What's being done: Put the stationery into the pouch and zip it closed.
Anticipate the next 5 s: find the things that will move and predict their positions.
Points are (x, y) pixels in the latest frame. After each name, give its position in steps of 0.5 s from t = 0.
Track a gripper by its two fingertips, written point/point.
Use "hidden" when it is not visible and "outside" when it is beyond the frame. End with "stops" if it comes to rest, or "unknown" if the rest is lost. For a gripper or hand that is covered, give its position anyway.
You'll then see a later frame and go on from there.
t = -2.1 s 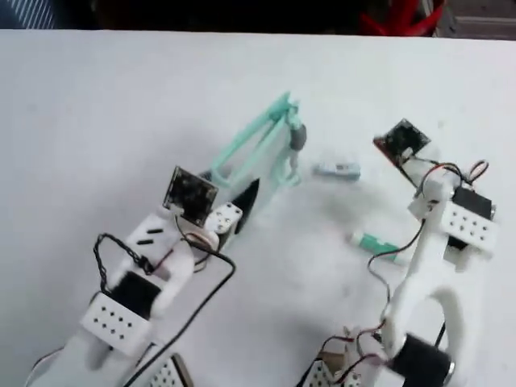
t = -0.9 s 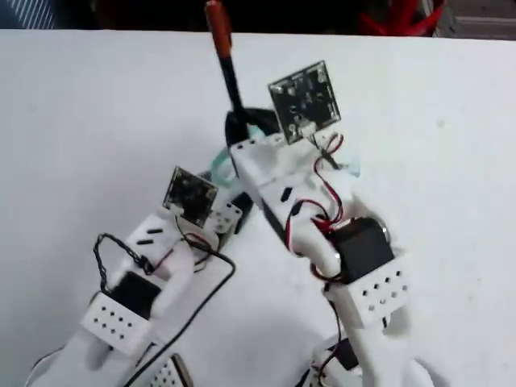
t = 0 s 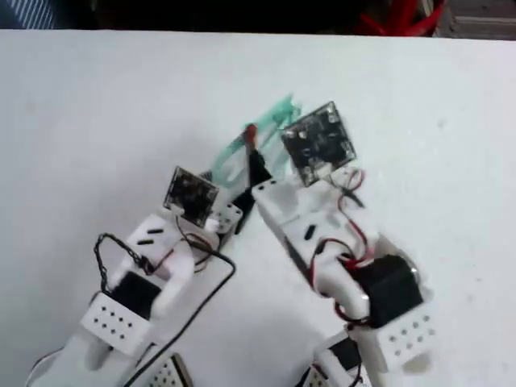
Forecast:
left gripper: (228, 167)/(259, 178) (228, 167)/(259, 178) (230, 170)/(260, 183) (224, 166)/(253, 181) (232, 172)/(259, 185) (233, 173)/(260, 186) (230, 170)/(256, 184) (236, 174)/(262, 188) stops
right gripper: (252, 150)/(282, 135) (369, 176)/(397, 168) (369, 211)/(408, 199) (367, 231)/(409, 218) (364, 238)/(402, 228) (364, 238)/(402, 228) (364, 238)/(402, 228) (364, 238)/(402, 228) (350, 237)/(386, 224) (350, 227)/(386, 216) (369, 209)/(411, 208)

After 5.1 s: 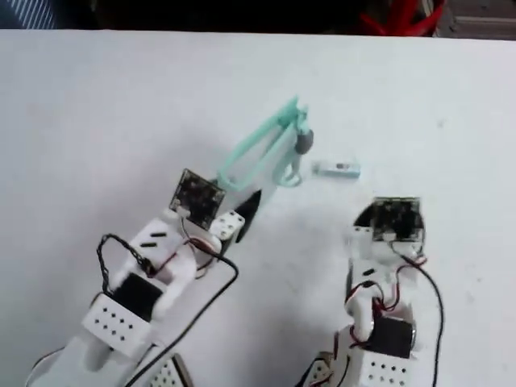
green and white glue stick: hidden hidden (381, 248) (381, 248) (381, 248) (381, 248) (381, 248) (388, 233) (356, 172) (303, 105) (277, 115)
right gripper: (373, 205)/(416, 206) (354, 213)/(396, 207) (335, 237)/(368, 223) (336, 241)/(368, 227) (345, 240)/(376, 226) (372, 240)/(398, 222) (381, 251)/(396, 236) (386, 240)/(396, 226) (346, 173)/(366, 161) (282, 99)/(315, 90) (259, 112)/(288, 104)

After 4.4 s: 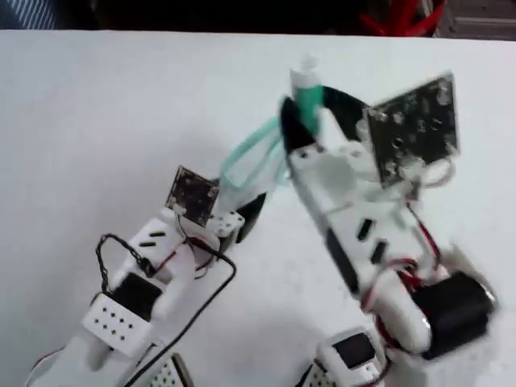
green and white glue stick: (308, 103) (282, 113) (256, 123) hidden hidden hidden hidden hidden hidden hidden hidden
light blue eraser: hidden hidden (337, 169) (337, 169) (337, 169) (337, 169) hidden hidden hidden (371, 149) (269, 114)
right gripper: (287, 97)/(321, 87) (263, 109)/(293, 101) (239, 122)/(266, 115) (278, 141)/(302, 131) (316, 161)/(338, 147) (333, 177)/(348, 159) (341, 172)/(350, 159) (376, 154)/(386, 143) (367, 153)/(382, 142) (359, 151)/(378, 141) (251, 110)/(275, 101)

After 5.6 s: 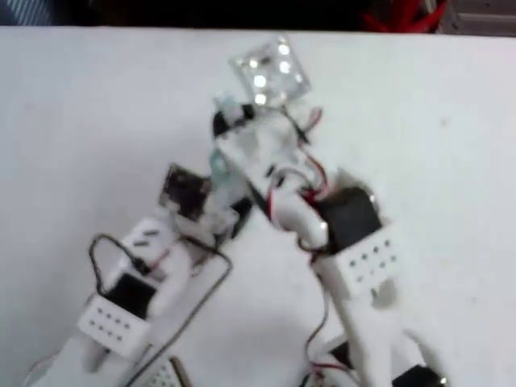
light blue eraser: (232, 114) (242, 119) (244, 136) hidden hidden hidden hidden hidden hidden hidden hidden
left gripper: (226, 172)/(258, 189) (225, 172)/(257, 188) (219, 171)/(255, 185) (217, 174)/(257, 188) (217, 177)/(261, 192) (216, 179)/(263, 194) (216, 179)/(262, 194) (216, 179)/(261, 194) (217, 179)/(258, 193) (221, 178)/(251, 187) (228, 175)/(251, 182)
right gripper: (218, 113)/(242, 105) (229, 115)/(252, 111) (261, 116)/(304, 109) (265, 119)/(308, 110) (260, 123)/(298, 113) (258, 130)/(291, 118) (259, 141)/(290, 126) (248, 154)/(278, 136) (242, 155)/(273, 138) (270, 121)/(301, 110) (295, 132)/(321, 118)

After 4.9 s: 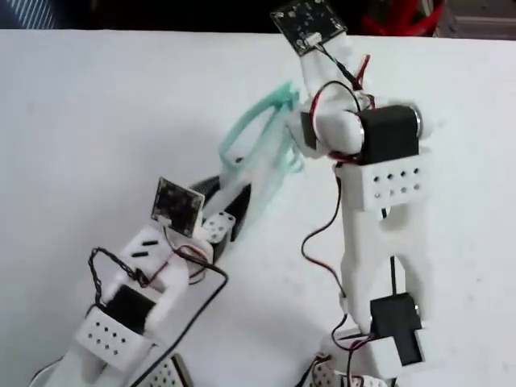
mesh pouch with mint green zipper: (258, 160) (256, 158) (252, 156) (248, 161) (245, 169) (245, 174) (244, 173) (240, 196) (233, 207) (226, 218) (233, 220)
left gripper: (228, 175)/(251, 182) (227, 174)/(250, 182) (225, 173)/(249, 181) (223, 175)/(246, 181) (220, 176)/(243, 181) (220, 177)/(243, 181) (219, 178)/(241, 182) (205, 170)/(241, 175) (197, 185)/(234, 190) (189, 199)/(227, 205) (191, 201)/(227, 205)
right gripper: (298, 131)/(324, 118) (286, 133)/(311, 120) (284, 136)/(299, 127) (276, 139)/(288, 132) (265, 140)/(276, 136) (248, 160)/(258, 156) (226, 172)/(235, 166) (263, 160)/(272, 155) (261, 164)/(271, 158) (260, 168)/(269, 162) (225, 188)/(234, 182)

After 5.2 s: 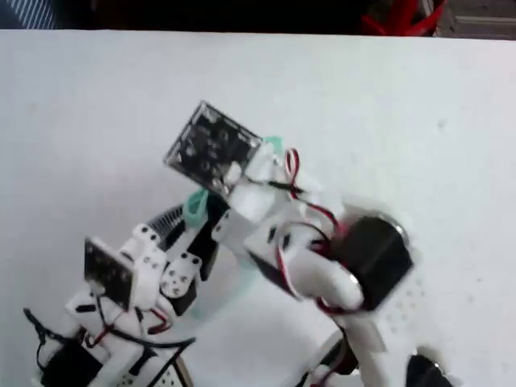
mesh pouch with mint green zipper: (235, 221) (242, 208) (241, 204) (238, 202) (232, 189) stops
left gripper: (192, 202)/(227, 205) (197, 206)/(229, 210) (197, 206)/(227, 209) (196, 206)/(224, 207) (198, 186)/(224, 190) stops
right gripper: (211, 196)/(220, 190) (198, 234)/(207, 227) (202, 239)/(211, 231) (210, 235)/(219, 227) (226, 196)/(251, 176) (196, 193)/(224, 150) (198, 204)/(222, 168) (200, 214)/(220, 187) (203, 218)/(220, 197) (207, 214)/(222, 197) (210, 212)/(223, 197)

